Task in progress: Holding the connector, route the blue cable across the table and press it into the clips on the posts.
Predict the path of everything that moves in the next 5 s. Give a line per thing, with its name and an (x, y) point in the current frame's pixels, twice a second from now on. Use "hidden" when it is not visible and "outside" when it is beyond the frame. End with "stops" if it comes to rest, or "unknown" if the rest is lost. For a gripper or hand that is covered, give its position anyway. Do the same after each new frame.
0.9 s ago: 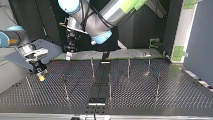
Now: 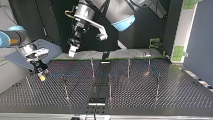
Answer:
robot's left gripper: (70, 53) (75, 48) (82, 41) (90, 34) (97, 28) (104, 22) stops

